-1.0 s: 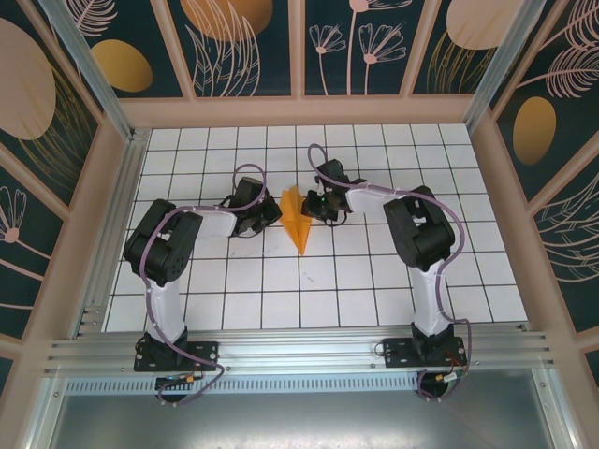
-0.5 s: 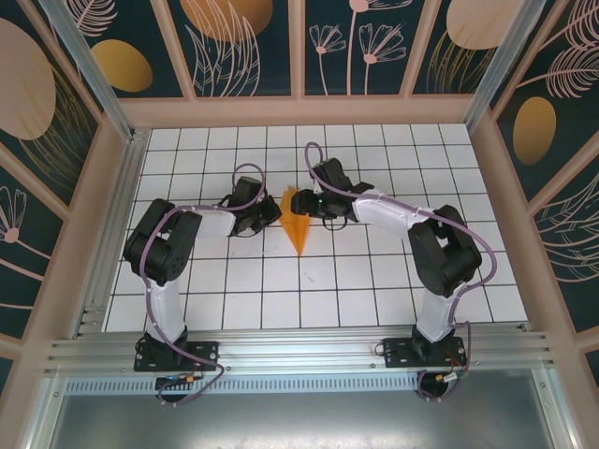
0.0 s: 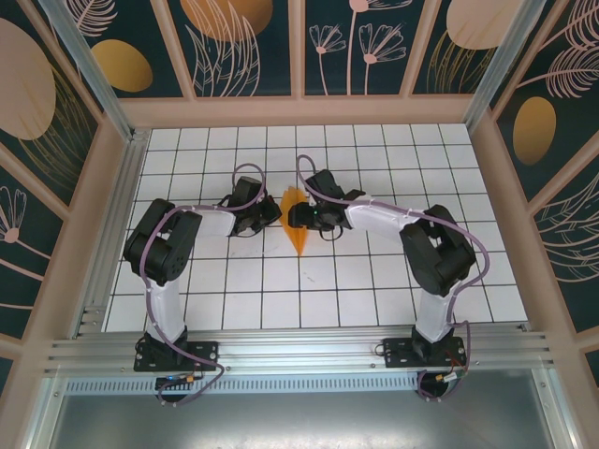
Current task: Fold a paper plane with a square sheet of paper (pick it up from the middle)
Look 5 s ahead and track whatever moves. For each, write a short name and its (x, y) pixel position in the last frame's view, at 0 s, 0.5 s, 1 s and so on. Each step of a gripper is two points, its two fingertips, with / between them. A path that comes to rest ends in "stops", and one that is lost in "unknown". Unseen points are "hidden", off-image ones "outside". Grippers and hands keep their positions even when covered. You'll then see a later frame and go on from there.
orange paper plane: (295, 218) (295, 218) (295, 218) (295, 218) (308, 202) (321, 187) (330, 177) stops
robot's left gripper: (279, 214)/(279, 213) (279, 214)/(279, 213) (279, 214)/(279, 213) (279, 214)/(279, 213) (279, 214)/(279, 213) (257, 196)/(272, 184) (237, 197)/(255, 183) (237, 198)/(255, 183) (236, 199)/(255, 184) (216, 187)/(238, 171) (155, 193)/(185, 173)
robot's right gripper: (293, 221)/(310, 222) (292, 231)/(306, 232) (286, 234)/(306, 234) (292, 232)/(306, 231) (300, 228)/(302, 227) (318, 219)/(318, 219) (332, 186)/(332, 186) (330, 189)/(335, 190) (325, 186)/(332, 186) (328, 152)/(360, 156) (426, 178)/(456, 197)

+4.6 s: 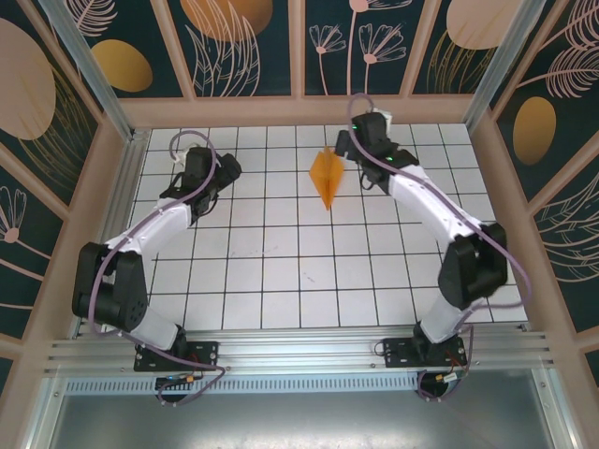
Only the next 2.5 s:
robot's left gripper: (205, 182)/(230, 165) (148, 204)/(178, 184) (148, 212)/(180, 198) (155, 211)/(188, 203) stops
robot's right gripper: (346, 141)/(380, 148) (439, 186)/(468, 207) (427, 199)/(459, 213) (418, 198)/(449, 208) (412, 201)/(443, 209) (412, 200)/(443, 208)

